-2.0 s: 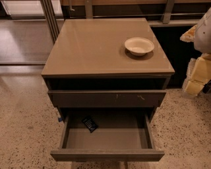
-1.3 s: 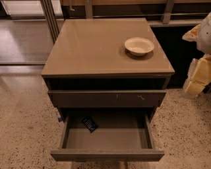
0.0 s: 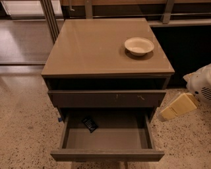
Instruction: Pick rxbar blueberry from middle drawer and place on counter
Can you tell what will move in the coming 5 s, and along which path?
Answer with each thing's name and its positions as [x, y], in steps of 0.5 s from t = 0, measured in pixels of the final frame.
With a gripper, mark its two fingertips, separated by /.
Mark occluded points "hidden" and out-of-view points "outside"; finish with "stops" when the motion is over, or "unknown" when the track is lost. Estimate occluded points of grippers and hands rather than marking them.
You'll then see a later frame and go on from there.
robot gripper with yellow fingers: [160, 118]/[184, 78] [155, 123]/[184, 86] [146, 130]/[174, 101] [144, 132]/[173, 103] [141, 135]/[173, 111] [132, 133]/[163, 113] [129, 132]/[160, 115] [127, 134]/[157, 116] [121, 137]/[149, 119] [111, 138]/[136, 120] [106, 138]/[132, 120]

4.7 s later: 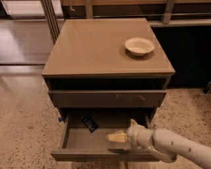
robot gripper with yellow fingers: [107, 138]/[132, 120] [106, 138]/[132, 121] [104, 138]/[129, 121] [101, 139]/[126, 122] [98, 139]/[122, 122] [94, 139]/[118, 122] [89, 139]/[112, 121] [85, 138]/[108, 120] [84, 138]/[108, 120] [82, 135]/[105, 119] [80, 134]/[103, 117]

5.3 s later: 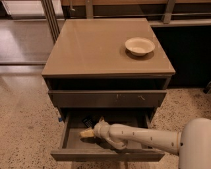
robot gripper with yellow fingers: [79, 134]/[102, 117] [78, 133]/[100, 115] [78, 133]/[100, 115] [78, 136]/[100, 117] [79, 137]/[100, 118] [80, 136]/[100, 118] [80, 134]/[100, 118] [81, 134]/[100, 118] [81, 134]/[100, 118] [87, 127]/[97, 119] [89, 126]/[96, 120]

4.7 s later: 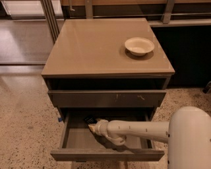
dark blue rxbar blueberry bar: [92, 123] [91, 124] [91, 125] [97, 127] [104, 128] [109, 128] [110, 127] [109, 122] [108, 115] [106, 109] [105, 102]
robot gripper with yellow fingers: [89, 125]/[96, 119] [89, 126]/[96, 120] [89, 128]/[95, 121] [96, 131]/[102, 123] [102, 132]/[108, 125] [107, 133]/[113, 125] [107, 132]/[114, 124] [107, 128]/[115, 119] [105, 121]/[114, 112] [104, 117]/[114, 107] [103, 110]/[113, 100]

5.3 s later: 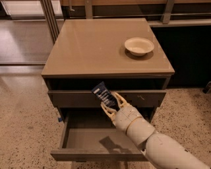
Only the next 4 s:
dark blue rxbar blueberry bar: [105, 95] [103, 80] [104, 63] [101, 47] [99, 41] [98, 41] [103, 46] [101, 49] [103, 54]
robot gripper with yellow fingers: [102, 104]/[113, 93] [100, 89]/[112, 77] [101, 72]/[113, 60] [98, 56]/[111, 44] [95, 49]/[107, 37] [95, 48]/[106, 38] [100, 51]/[109, 43] [96, 55]/[110, 42] [91, 63]/[120, 36]

